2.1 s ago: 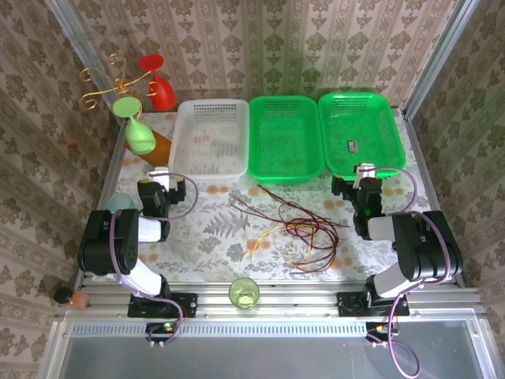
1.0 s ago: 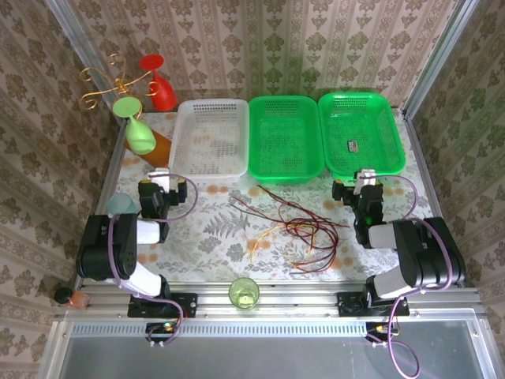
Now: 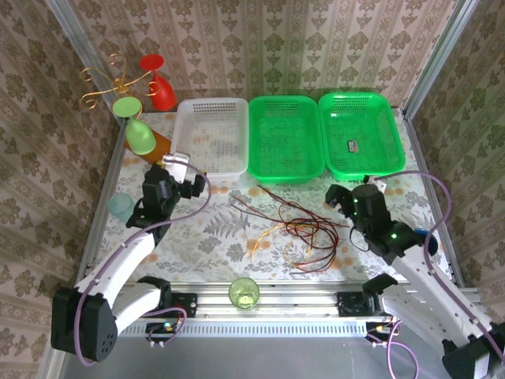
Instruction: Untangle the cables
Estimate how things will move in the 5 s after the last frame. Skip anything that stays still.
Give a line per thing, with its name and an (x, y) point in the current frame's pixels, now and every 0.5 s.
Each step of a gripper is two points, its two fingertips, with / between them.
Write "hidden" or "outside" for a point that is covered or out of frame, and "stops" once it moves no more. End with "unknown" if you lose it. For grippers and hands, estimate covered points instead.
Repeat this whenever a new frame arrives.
yellow cable: (282, 231) (282, 231) (282, 231) (281, 230) (281, 209) (286, 183) (285, 174) (283, 174) (281, 173) (277, 172) (275, 168)
yellow cable: (306, 241) (306, 241) (305, 241) (303, 239) (300, 225) (302, 204) (301, 194) (298, 195) (295, 195) (292, 193) (289, 189)
red cable: (300, 231) (300, 231) (300, 231) (299, 229) (297, 223) (297, 217) stops
black cable: (298, 229) (298, 229) (298, 229) (297, 227) (295, 221) (295, 213) (296, 209) stops
robot's left gripper: (170, 163)/(199, 171) (196, 183)/(220, 191) (209, 196)/(229, 204) (215, 197)/(234, 206) (214, 184)/(233, 194) (216, 183)/(235, 194) (225, 183)/(241, 194) (252, 188)/(263, 200) (260, 193)/(260, 193) (257, 192)/(257, 192) (255, 191)/(255, 191)
robot's right gripper: (334, 189)/(359, 202) (270, 219)/(291, 232) (258, 225)/(269, 235) (258, 228)/(259, 230) (262, 204)/(262, 205) (274, 180)/(274, 180) (272, 171)/(272, 172) (267, 176)/(267, 177) (274, 173)/(278, 181) (301, 184)/(313, 186) (284, 198)/(293, 198)

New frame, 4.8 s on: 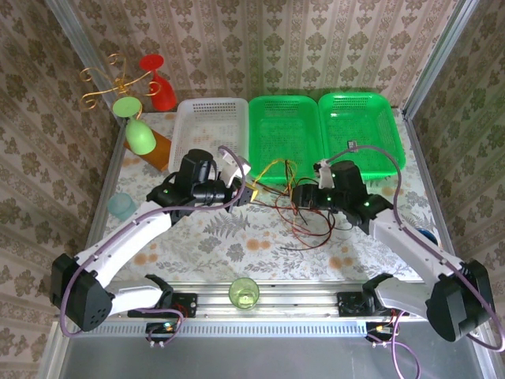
yellow cable: (277, 171) (270, 162) (263, 152) (259, 145) (257, 138) (256, 133) (257, 132) (259, 131) (259, 129) (257, 133) (248, 138)
yellow cable: (292, 193) (284, 183) (277, 173) (272, 163) (269, 153) (266, 145) (268, 145) (269, 144) (270, 141) (267, 146) (256, 155)
red cable: (297, 215) (293, 211) (289, 207) (288, 207) (289, 211) stops
robot's left gripper: (256, 191)/(256, 192) (252, 193)/(252, 194) (236, 186)/(237, 186) (232, 171)/(232, 172) (236, 173)/(236, 173) (238, 167)/(238, 167) (239, 166)/(239, 166) (246, 157)/(247, 157) stops
robot's right gripper: (291, 194)/(301, 195) (287, 198)/(287, 198) (308, 206)/(308, 206) (311, 219)/(312, 219) (306, 200)/(320, 202) (306, 188)/(322, 183) (271, 170)/(283, 160) (253, 184)/(260, 170) (244, 183)/(250, 171) (240, 175)/(244, 168) (242, 172)/(242, 172)

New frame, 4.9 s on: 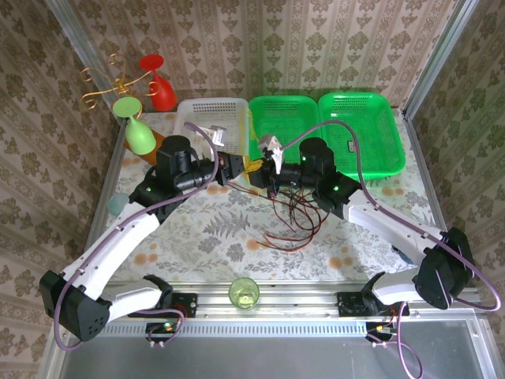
yellow cable: (248, 138) (247, 139) (245, 140) (246, 141) (246, 142) (247, 142) (249, 142) (248, 143) (246, 145) (241, 150) (242, 150)
yellow cable: (256, 155) (255, 156) (253, 156) (253, 159) (252, 161) (254, 161) (255, 161) (254, 162) (251, 165) (250, 169) (249, 170)
robot's left gripper: (248, 159)/(249, 159) (244, 158)/(252, 161) (235, 161)/(244, 165) (241, 168)/(245, 170) (244, 168)/(245, 168) (245, 168)/(247, 169) (248, 165)/(250, 166) (248, 164)/(252, 166) (247, 164)/(247, 164) (253, 165)/(253, 166) (254, 161)/(259, 162)
robot's right gripper: (242, 172)/(242, 171) (242, 171)/(242, 171) (247, 170)/(247, 170) (247, 170)/(247, 169) (247, 170)/(247, 169) (250, 168)/(251, 168) stops

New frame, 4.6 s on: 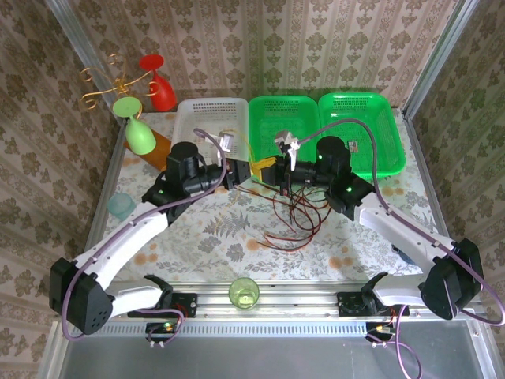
yellow cable: (240, 152) (242, 150) (244, 148) (242, 150) (241, 152) (242, 152) (252, 146) (256, 144) stops
yellow cable: (249, 170) (249, 170) (249, 171) (246, 174) (244, 178) (245, 178) (256, 160) (261, 152) (260, 156) stops
robot's left gripper: (255, 165)/(256, 165) (252, 160)/(258, 161) (238, 159)/(244, 160) (248, 158)/(253, 159) stops
robot's right gripper: (254, 169)/(254, 168) (254, 168)/(254, 168) (259, 161)/(259, 161) (255, 168)/(255, 168) (254, 171)/(254, 171) (252, 172)/(253, 172) (252, 175)/(253, 172) (255, 160)/(259, 155) (250, 158)/(253, 154) (249, 153)/(252, 150) (251, 150)/(253, 147)

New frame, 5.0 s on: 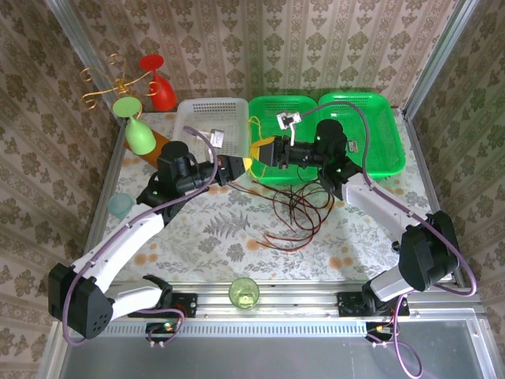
yellow cable: (256, 143) (256, 143) (256, 144) (256, 144) (265, 150) (262, 166) (258, 177) (258, 178) (258, 180) (257, 182) (261, 174)
yellow cable: (261, 157) (261, 157) (261, 158) (263, 158) (283, 166) (275, 180) (265, 190) (263, 190) (263, 192) (262, 193) (278, 184)
robot's left gripper: (250, 161)/(251, 161) (251, 161)/(251, 161) (251, 162)/(251, 162) (250, 162)/(250, 162) (245, 164)/(245, 164) (244, 167)/(244, 168) (238, 180)/(238, 180) stops
robot's right gripper: (251, 150)/(253, 147) (251, 151)/(253, 149) (251, 151)/(252, 150) (253, 152)/(253, 152) (269, 153)/(269, 153) (283, 149)/(284, 149) (286, 152)/(291, 149) (268, 158)/(275, 163) (252, 166)/(258, 172) (250, 167)/(255, 171) (257, 170)/(258, 170)

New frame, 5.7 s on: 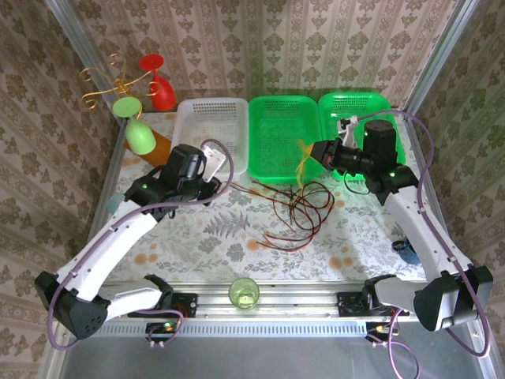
yellow cable: (302, 162) (294, 167) (285, 171) (277, 168) (275, 164) (265, 161) (234, 150) (202, 139) (198, 124) (225, 117) (263, 116)
yellow cable: (302, 167) (299, 173) (292, 182) (283, 184) (285, 175) (296, 174) (314, 172) (331, 169) (334, 162) (339, 134) (331, 101)
robot's left gripper: (215, 180)/(215, 180) (241, 171)/(254, 185) (254, 166)/(268, 182) (263, 173)/(269, 179) (255, 175)/(256, 176) (238, 180)/(238, 180) (218, 177)/(218, 178) (189, 168)/(190, 169) (183, 155)/(183, 155) (206, 144)/(207, 145) (247, 136)/(248, 136)
robot's right gripper: (306, 150)/(306, 151) (302, 152)/(302, 152) (292, 157)/(292, 157) (283, 161)/(283, 161) (291, 161)/(291, 161) (309, 158)/(309, 158) (328, 158)/(328, 158) (352, 153)/(352, 153) (356, 152)/(357, 152) (369, 104)/(369, 104) (376, 46)/(377, 45)

